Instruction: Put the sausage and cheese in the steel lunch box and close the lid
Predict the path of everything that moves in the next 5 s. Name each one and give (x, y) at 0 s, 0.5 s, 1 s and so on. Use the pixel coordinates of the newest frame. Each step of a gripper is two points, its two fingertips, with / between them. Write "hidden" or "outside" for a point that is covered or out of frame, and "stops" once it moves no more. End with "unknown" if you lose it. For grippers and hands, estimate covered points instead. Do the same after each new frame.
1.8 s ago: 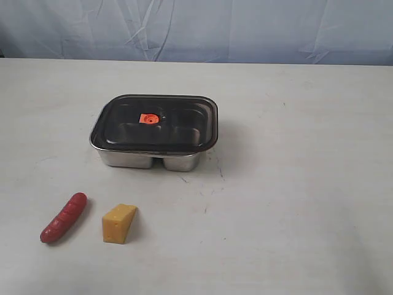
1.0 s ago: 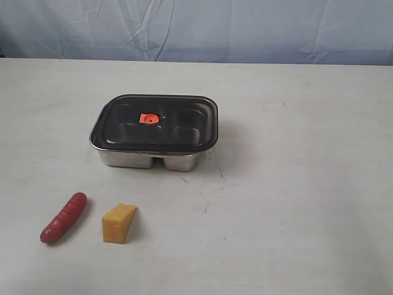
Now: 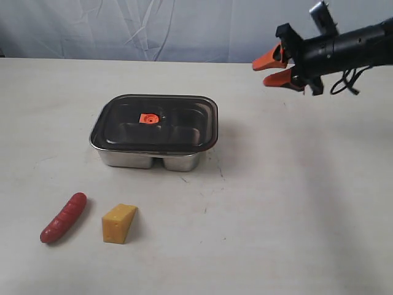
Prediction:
dark transparent lid with orange valve: (155, 124) (155, 124) (155, 124) (155, 123) (154, 120) (170, 104) (208, 70) (247, 36) (278, 61) (270, 88) (265, 104)
robot's right gripper: (254, 65)/(266, 82) (231, 101)/(237, 121) (207, 110)/(215, 130) (208, 119)/(214, 132) (208, 122)/(210, 126) (209, 108)/(210, 111) (229, 69)/(230, 72) (291, 17)/(294, 18) (320, 35)/(324, 32) (279, 59)/(280, 55) (272, 107)/(273, 105)

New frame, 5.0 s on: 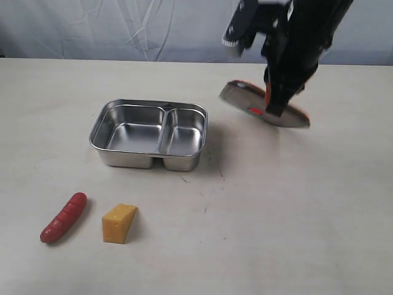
dark transparent lid with orange valve: (265, 104) (279, 142) (262, 153) (252, 159) (255, 156) (255, 148) (252, 148) (255, 166) (255, 163) (253, 155) (252, 155)
robot's right gripper: (272, 107)/(273, 105) (273, 163)/(273, 162) (248, 184)/(249, 184) (238, 198)/(243, 184) (239, 215)/(249, 184) (248, 207)/(254, 172) (239, 198)/(248, 162) (217, 221)/(232, 188) (232, 220)/(243, 188) (251, 228)/(261, 194) (235, 178)/(236, 177)

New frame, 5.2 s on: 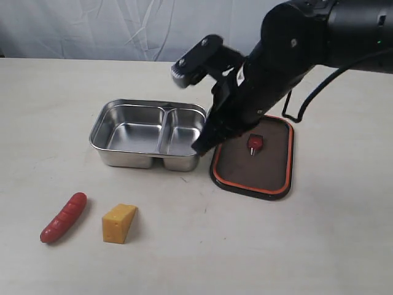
red sausage: (64, 218) (64, 218) (64, 218) (64, 218) (64, 218) (63, 209) (63, 196) (66, 175) (87, 118) (117, 122) (140, 133)
robot's left gripper: outside outside outside (27, 184)/(27, 184) (29, 191)/(53, 197) (57, 211)/(79, 222) (61, 225)/(76, 231) (66, 160)/(82, 166) (86, 116)/(101, 121) (122, 122)/(136, 127) (122, 117)/(141, 124)
robot's right gripper: (216, 137)/(216, 137) (291, 77)/(291, 77) (296, 79)/(296, 79) (299, 81)/(299, 81) (298, 84)/(298, 84) (298, 84)/(298, 84) (300, 84)/(300, 84) (300, 84)/(300, 84) (300, 84)/(300, 84) (302, 90)/(302, 90) (302, 91)/(302, 91)

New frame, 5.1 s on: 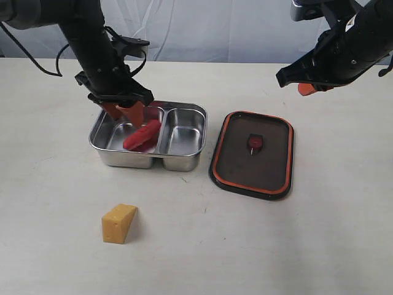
red sausage: (142, 135) (126, 135) (123, 135) (124, 135) stops
yellow cheese wedge: (119, 224) (119, 224) (119, 224) (119, 224) (119, 224) (119, 224) (120, 224) (122, 224) (155, 132) (173, 118) (178, 130)
robot's left gripper: (120, 117)/(141, 125) (121, 95)/(145, 101) (94, 169)/(121, 175) (103, 227)/(130, 236) (94, 221)/(125, 233) (101, 200)/(130, 212) (104, 218)/(134, 229) (109, 227)/(128, 235) (146, 122)/(165, 128) (165, 115)/(183, 121) (168, 118)/(187, 124)
robot's right gripper: (302, 91)/(302, 91) (303, 91)/(303, 91) (307, 93)/(307, 93) (307, 90)/(307, 90) (307, 90)/(307, 90) (307, 90)/(307, 90) (307, 90)/(307, 90) (307, 90)/(307, 90) (307, 90)/(307, 90) (308, 93)/(308, 93) (309, 96)/(309, 96)

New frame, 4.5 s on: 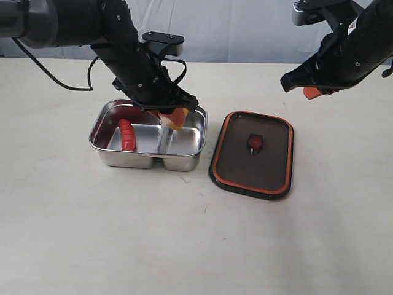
dark transparent lid with orange valve: (252, 155) (252, 155) (252, 155) (252, 155) (252, 155) (252, 155) (256, 156) (263, 158) (277, 135) (275, 105) (248, 90)
yellow cheese wedge: (174, 117) (179, 131) (183, 146) stops
robot's left gripper: (166, 115)/(184, 121) (167, 118)/(187, 124) (168, 119)/(182, 124) (119, 102)/(119, 103) (94, 117)/(95, 117) (64, 104)/(65, 104) (56, 108)/(56, 108) (53, 108)/(54, 108) (76, 89)/(77, 89) (92, 66)/(118, 58) (145, 69)/(162, 52)
robot's right gripper: (308, 94)/(308, 94) (309, 96)/(309, 96) (309, 96)/(309, 96) (313, 83)/(313, 83) (326, 103)/(349, 98) (279, 116)/(302, 115) (274, 132)/(295, 130) (282, 133)/(288, 132) (301, 117)/(308, 118) (305, 86)/(311, 88) (274, 77)/(280, 80)

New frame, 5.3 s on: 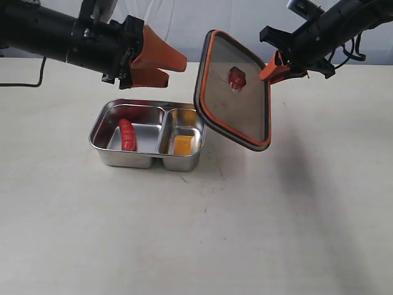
dark transparent lid with orange valve: (233, 90) (232, 90) (227, 87) (216, 84) (213, 85) (185, 73) (163, 71) (156, 79) (151, 90) (154, 105) (157, 118)
robot's left gripper: (170, 81)/(187, 65) (188, 88)/(206, 73) (204, 93)/(227, 82) (206, 92)/(212, 89) (203, 96)/(209, 95) (166, 78)/(171, 78) (132, 61)/(137, 66) (111, 52)/(112, 60) (125, 91)/(126, 99) (130, 112)/(131, 122) (131, 136)/(133, 154)
robot's right gripper: (262, 77)/(267, 80) (259, 78)/(265, 81) (252, 75)/(257, 78) (246, 72)/(251, 75) (235, 73)/(258, 86) (270, 45)/(291, 60) (280, 41)/(302, 57) (283, 38)/(306, 53) (284, 41)/(306, 55) (288, 42)/(312, 54) (287, 40)/(310, 52)

